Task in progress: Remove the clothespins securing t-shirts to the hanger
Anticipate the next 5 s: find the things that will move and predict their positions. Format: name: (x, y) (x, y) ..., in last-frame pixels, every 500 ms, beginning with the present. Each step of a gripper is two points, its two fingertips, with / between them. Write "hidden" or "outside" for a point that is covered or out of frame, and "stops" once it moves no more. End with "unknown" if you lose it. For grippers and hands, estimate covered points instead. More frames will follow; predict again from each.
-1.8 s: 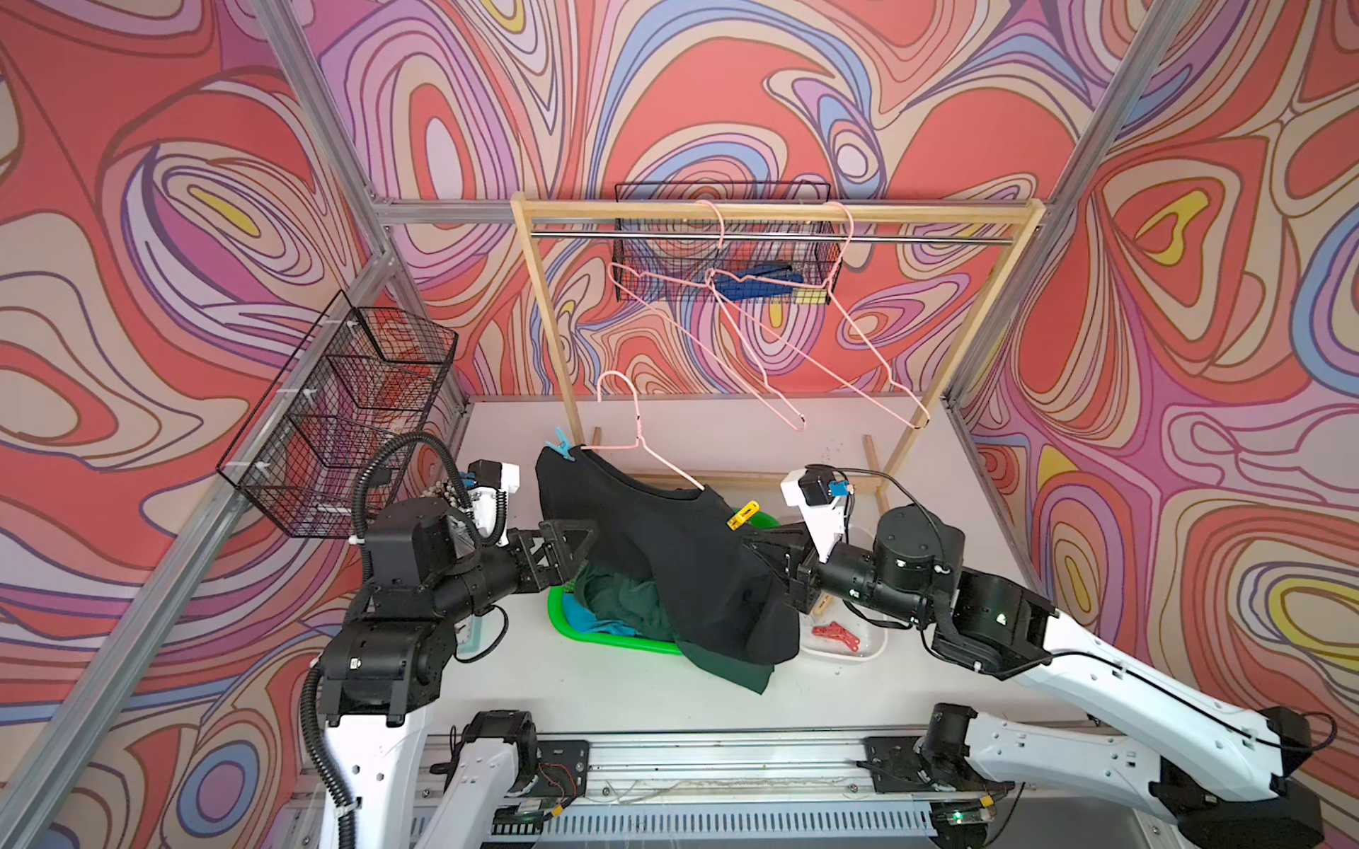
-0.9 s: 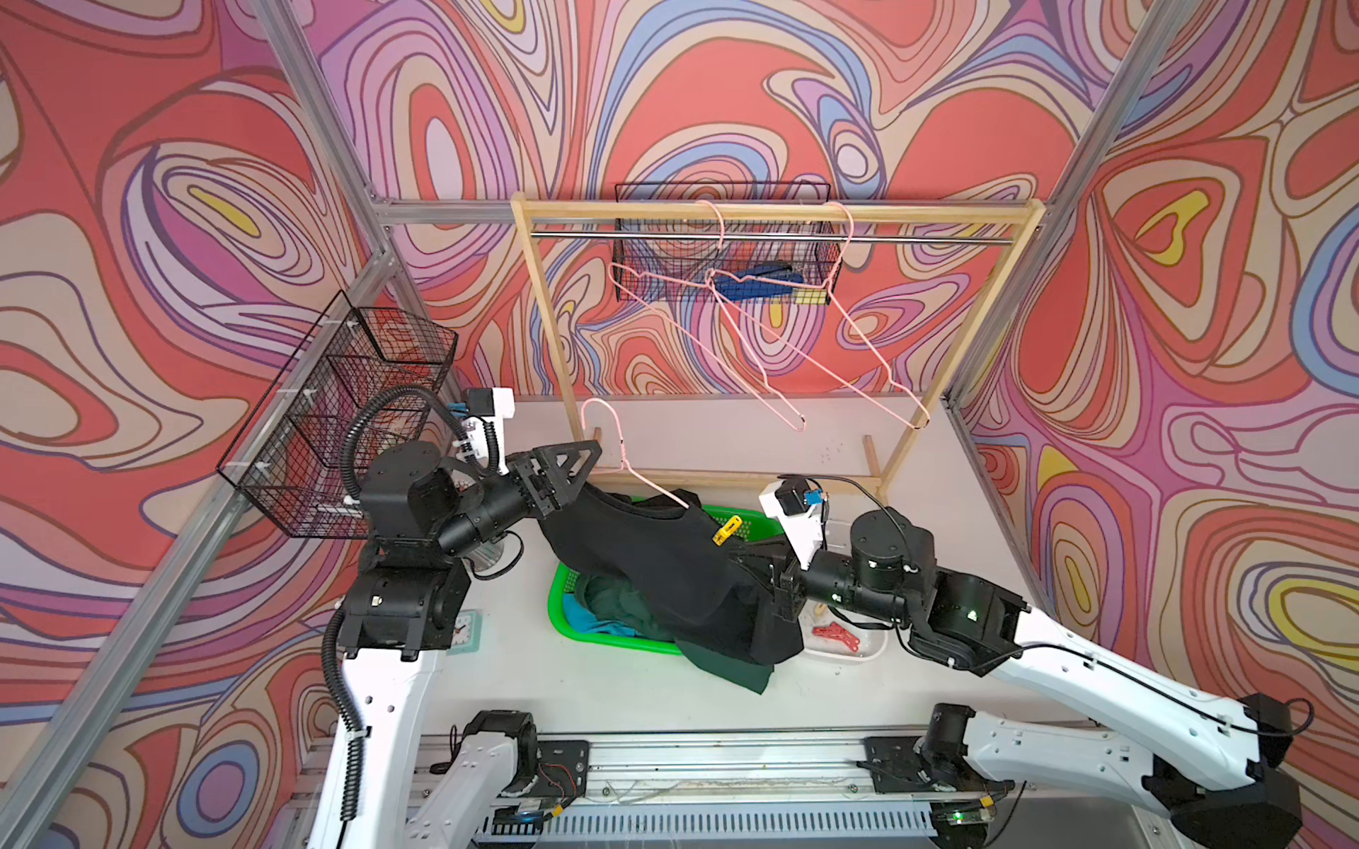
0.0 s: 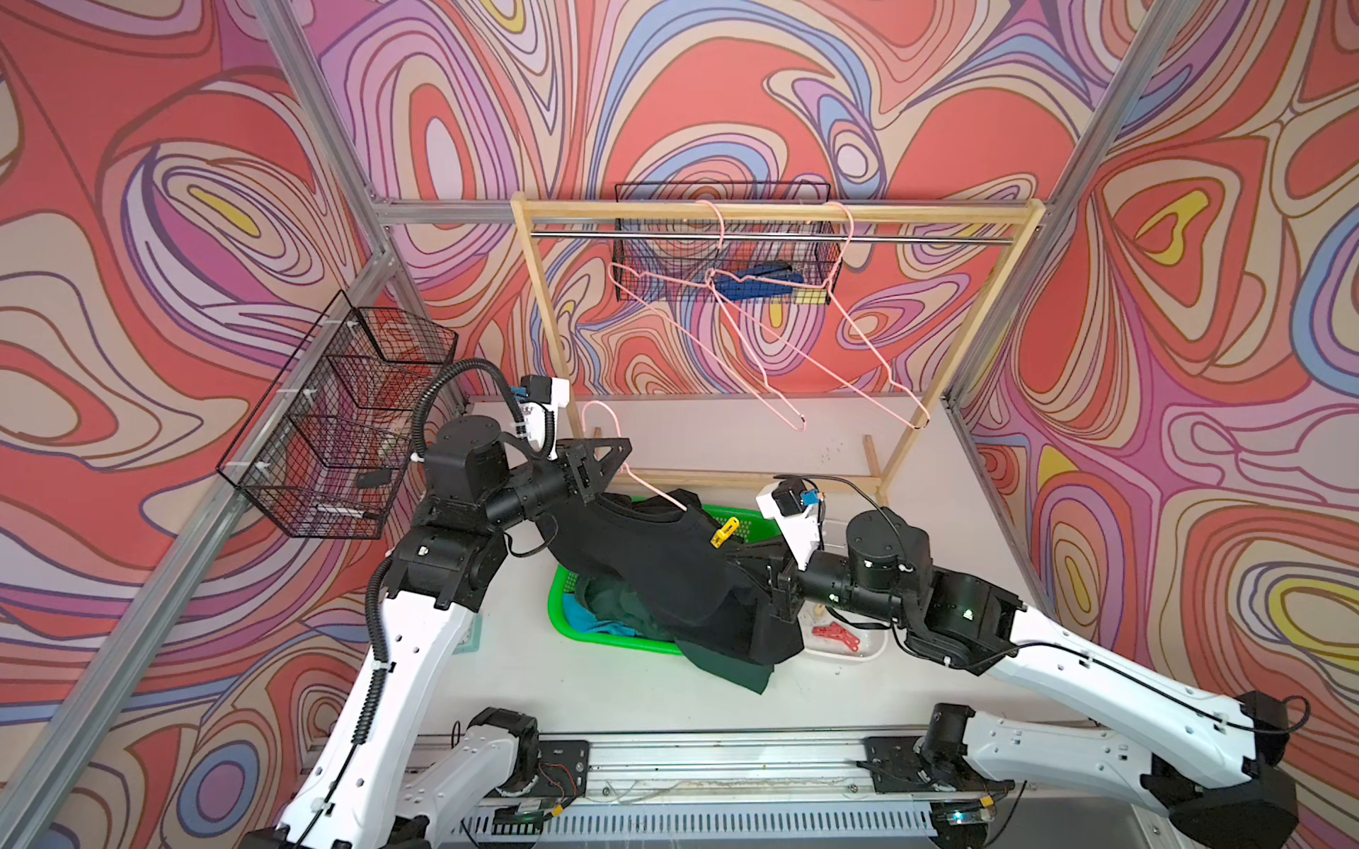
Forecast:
pink wire hanger: (633, 488) (631, 488) (635, 500) (633, 512) stops
yellow clothespin: (724, 529) (724, 524) (726, 535) (722, 552) (719, 556) (717, 556) (716, 556) (728, 543) (798, 526) hidden (817, 601)
robot's left gripper: (622, 444)/(630, 444) (628, 444)/(629, 444) (634, 458)/(635, 459) (628, 468)/(630, 469) stops
robot's right gripper: (727, 555)/(728, 553) (714, 557)/(722, 549) (722, 553)/(744, 533) (724, 526)/(751, 505) (708, 538)/(735, 519) (704, 547)/(728, 531) (711, 545)/(722, 538) (727, 530)/(735, 525) (801, 510)/(812, 509) (827, 530)/(850, 530) (808, 531)/(843, 528)

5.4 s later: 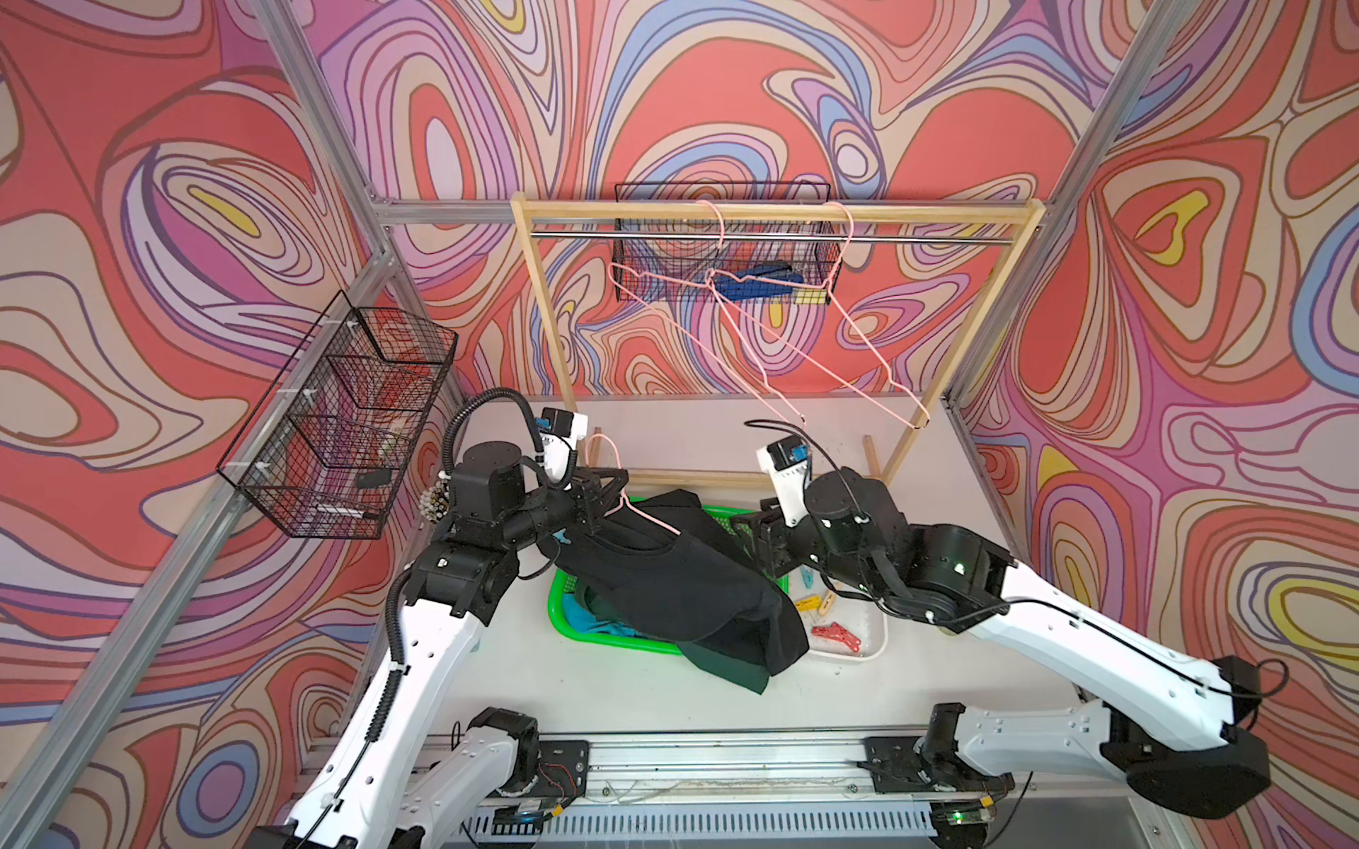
pink wire hanger: (629, 518) (629, 518) (629, 518) (632, 519) (644, 526) (663, 532) (666, 540) (670, 549) (671, 558) (671, 569) (671, 571)
teal clothespin: (561, 535) (561, 535) (561, 535) hidden hidden hidden hidden (584, 512) (585, 518) (586, 529) (586, 531)
robot's left gripper: (625, 475)/(627, 475) (625, 475)/(627, 475) (628, 474)/(629, 475) (626, 473)/(628, 474) (615, 471)/(651, 481) (578, 492)/(626, 494) (551, 522)/(602, 500) (539, 555)/(580, 509) (556, 550)/(579, 501) (569, 540)/(585, 504) (573, 547)/(587, 516)
robot's right gripper: (732, 520)/(761, 506) (654, 512)/(678, 493) (622, 520)/(639, 506) (623, 506)/(624, 504) (631, 514)/(632, 513) (654, 514)/(655, 512) (660, 523)/(661, 521) (661, 535)/(662, 533) (656, 550)/(657, 547) (662, 560)/(664, 558) (663, 563)/(664, 560)

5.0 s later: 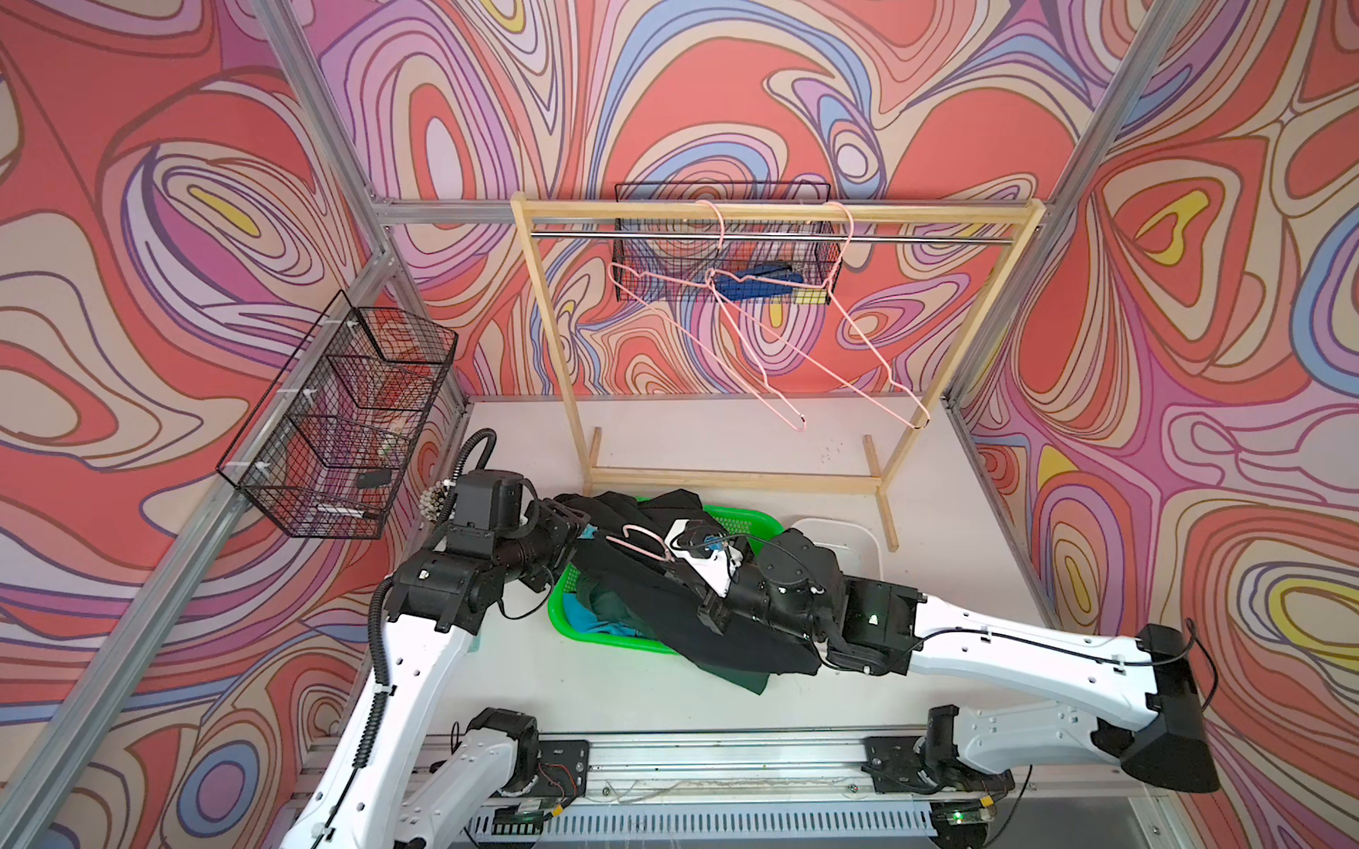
pink wire hanger: (671, 571) (671, 573) (669, 573) (668, 559) (667, 545) (677, 542) (690, 541) stops
teal clothespin: (586, 531) (586, 535) (588, 535) (582, 531) (575, 526) (583, 526) (589, 528) (642, 534) (734, 525) (818, 551) (818, 580)
robot's left gripper: (573, 547)/(587, 516) (579, 547)/(590, 522) (582, 541)/(587, 532) (581, 541)/(586, 532) (564, 532)/(570, 524) (570, 531)/(577, 524) (574, 533)/(580, 525) (625, 541)/(632, 535) (725, 531)/(733, 528) (816, 542)/(826, 540) (825, 547)/(855, 542)
robot's right gripper: (663, 563)/(664, 560) (661, 566)/(662, 564) (661, 567)/(663, 564) (650, 564)/(651, 562) (664, 528)/(666, 527) (667, 535)/(680, 527) (696, 529)/(728, 515) (752, 525)/(799, 510) (829, 523)/(888, 514) (884, 526)/(942, 523) (888, 531)/(948, 528)

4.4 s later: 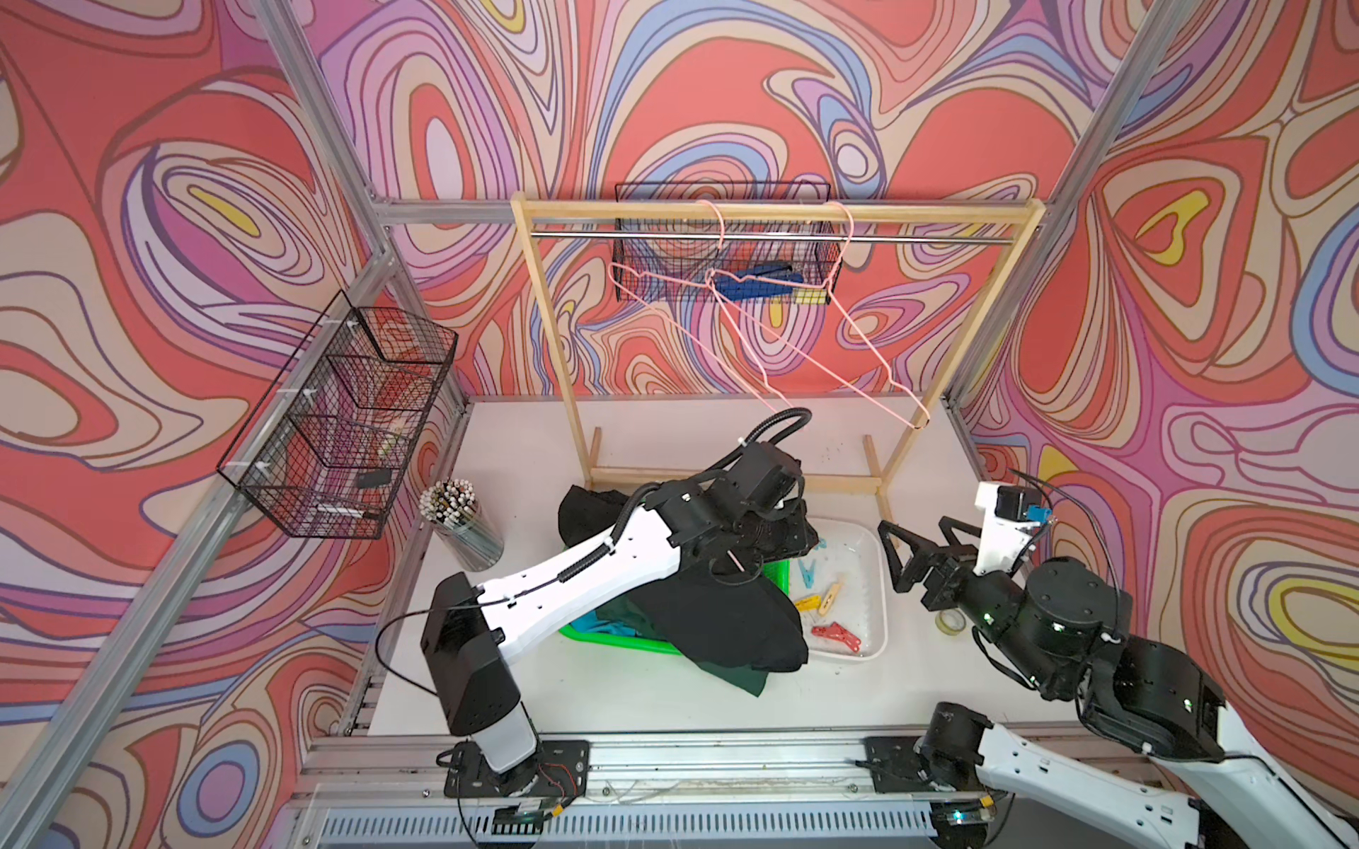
teal clothespin: (818, 545) (818, 574) (818, 603) (818, 620) stops
robot's left gripper: (807, 541)/(816, 539) (823, 550)/(849, 546) (815, 545)/(858, 542) (743, 533)/(798, 537) (646, 530)/(702, 529) (613, 543)/(670, 539) (617, 557)/(672, 554) stops
robot's right gripper: (881, 524)/(938, 521) (887, 530)/(947, 528) (889, 533)/(950, 530) (840, 535)/(901, 526) (755, 545)/(810, 530) (718, 528)/(760, 523) (703, 509)/(729, 510) (703, 503)/(723, 506) (711, 504)/(733, 508) (701, 511)/(723, 517) (691, 503)/(695, 504)

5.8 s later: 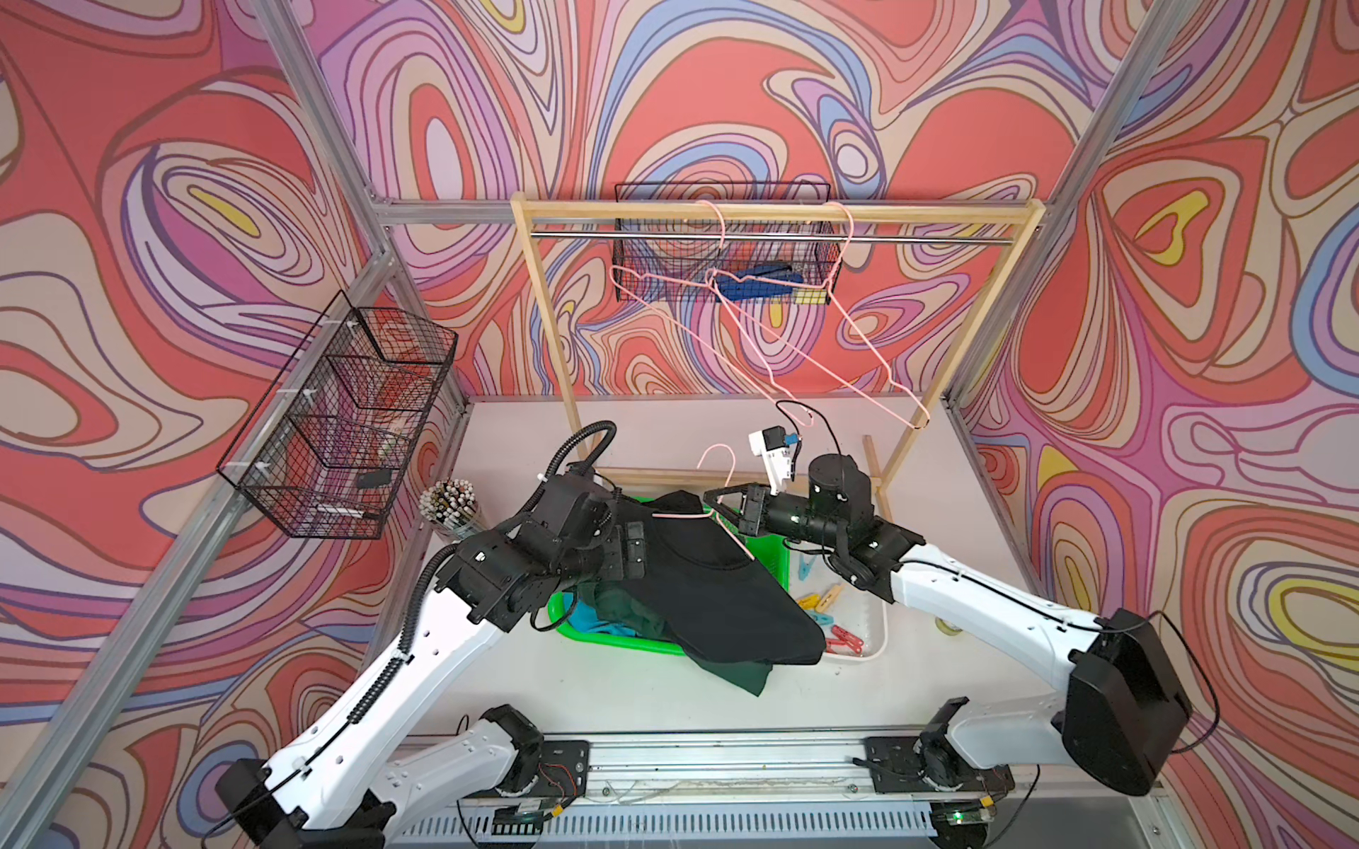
black t-shirt: (701, 575) (705, 579) (705, 582) (707, 584) (705, 586) (697, 586) (690, 587) (691, 591) (696, 597) (703, 602) (708, 603)
pink wire hanger: (703, 535) (714, 545) (722, 556) (726, 558) (730, 562) (742, 563) (754, 560) (738, 530) (700, 484) (695, 456) (736, 484)
robot's left gripper: (585, 548)/(646, 543) (539, 541)/(599, 522) (559, 544)/(609, 512) (577, 538)/(605, 516) (575, 523)/(576, 522) (554, 511)/(555, 510) (534, 512)/(536, 511) (549, 509)/(551, 508) (595, 517)/(597, 517) (649, 543)/(650, 543) (670, 579)/(679, 575)
robot's right gripper: (705, 496)/(706, 496) (717, 515)/(718, 514) (722, 522)/(723, 521) (727, 524)/(729, 523) (735, 528)/(736, 527) (760, 537)/(761, 535) (790, 539)/(791, 537) (750, 510)/(751, 508) (704, 449)/(706, 448) (714, 409)/(716, 407) (772, 446)/(773, 444)

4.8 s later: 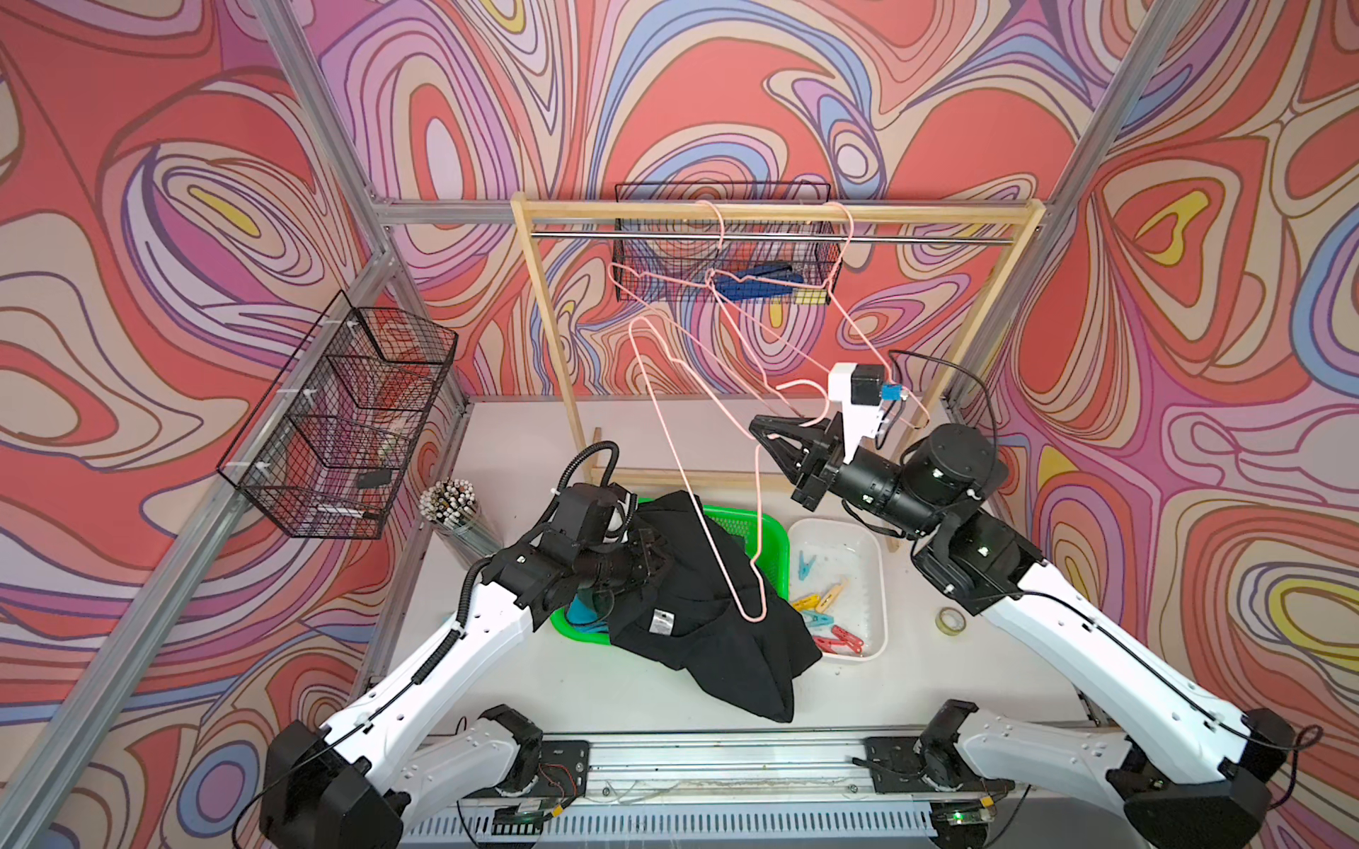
pink wire hanger: (722, 456) (758, 524) (766, 548) (767, 558) (733, 541) (707, 507) (696, 499) (699, 491) (694, 487) (681, 482) (669, 478)
robot's left gripper: (670, 564)/(671, 563) (672, 589)/(687, 581) (659, 585)/(703, 569) (619, 558)/(674, 547) (613, 574)/(665, 563) (654, 583)/(684, 567) (703, 589)/(731, 576) (725, 596)/(745, 589) (723, 599)/(738, 594) (734, 602)/(736, 602) (726, 591)/(728, 590)
robot's right gripper: (751, 424)/(753, 421) (783, 479)/(784, 477) (787, 507)/(789, 505) (786, 505)/(787, 503) (747, 483)/(749, 481) (721, 454)/(723, 453) (710, 448)/(712, 447) (714, 437)/(717, 436) (717, 431)/(719, 430) (713, 434)/(721, 430) (738, 442)/(764, 429)

